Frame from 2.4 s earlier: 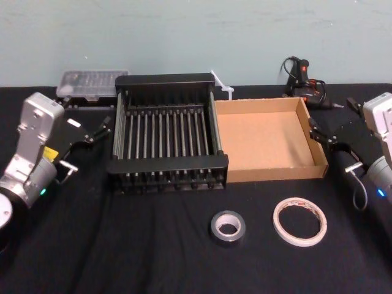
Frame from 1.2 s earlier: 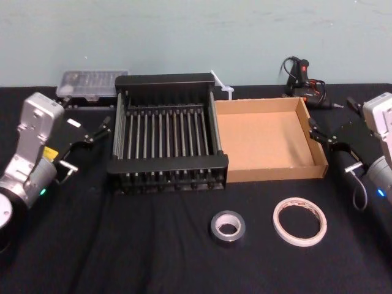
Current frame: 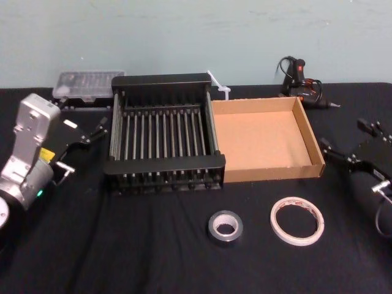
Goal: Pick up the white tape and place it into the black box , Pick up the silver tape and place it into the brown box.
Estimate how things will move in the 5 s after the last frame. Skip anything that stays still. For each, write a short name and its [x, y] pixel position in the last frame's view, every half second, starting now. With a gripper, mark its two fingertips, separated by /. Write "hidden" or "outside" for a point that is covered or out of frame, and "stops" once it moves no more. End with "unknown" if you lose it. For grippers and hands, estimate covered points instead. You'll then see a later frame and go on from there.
robot's right gripper: [325, 140]/[361, 123] [322, 170]/[356, 151] [308, 189]/[338, 170] [302, 198]/[331, 179] [298, 205]/[326, 186] [296, 209]/[324, 190] [295, 211]/[323, 192] [295, 213]/[322, 194] stops

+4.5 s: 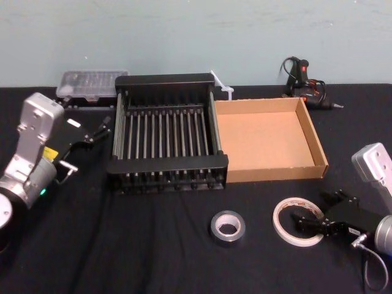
white tape roll: [298, 222] [298, 222] [298, 222] [297, 221] [296, 212] [292, 183] [268, 150] [237, 133] [208, 124] [200, 121] [178, 139]
robot's right gripper: [295, 213]/[322, 194] [297, 211]/[320, 195] [303, 207]/[314, 200] [309, 205]/[312, 203] [310, 202]/[313, 200] [306, 167]/[309, 165] [284, 132]/[287, 130] [251, 115]/[254, 113] [220, 108]/[224, 106] [214, 104]/[217, 102] [211, 106]/[219, 100]

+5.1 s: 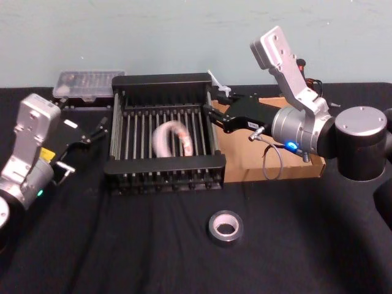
white tape roll: [173, 144] [168, 150] [162, 156] [160, 159] stops
robot's right gripper: [209, 107]/[220, 99] [202, 112]/[226, 95] [202, 113]/[230, 93] [223, 117]/[251, 96] [249, 154]/[275, 129] [244, 194]/[266, 165] [231, 207]/[252, 179] [225, 214]/[245, 187] [224, 218]/[244, 191] [223, 221]/[243, 194] [223, 222]/[243, 196]

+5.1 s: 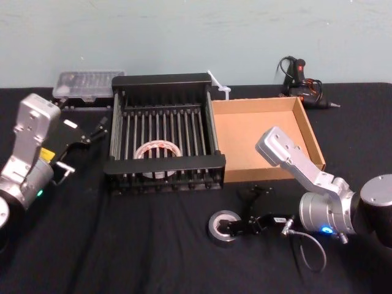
silver tape roll: [227, 228] [227, 228] [228, 224] [231, 221] [243, 197] [255, 171] [264, 153] [270, 139] [269, 142] [266, 155] [266, 155]
robot's right gripper: [223, 222]/[243, 196] [225, 219]/[241, 198] [230, 213]/[237, 204] [233, 211]/[236, 206] [242, 191]/[246, 186] [268, 143]/[273, 140] [276, 128]/[281, 126] [275, 129]/[280, 127] [275, 130]/[280, 127] [267, 132]/[284, 124] [262, 136]/[291, 122]

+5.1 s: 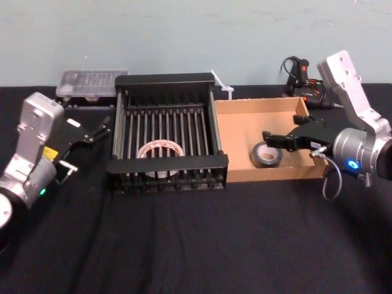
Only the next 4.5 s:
robot's right gripper: [264, 135]/[293, 121] [286, 115]/[320, 100] [301, 130]/[338, 117] stops

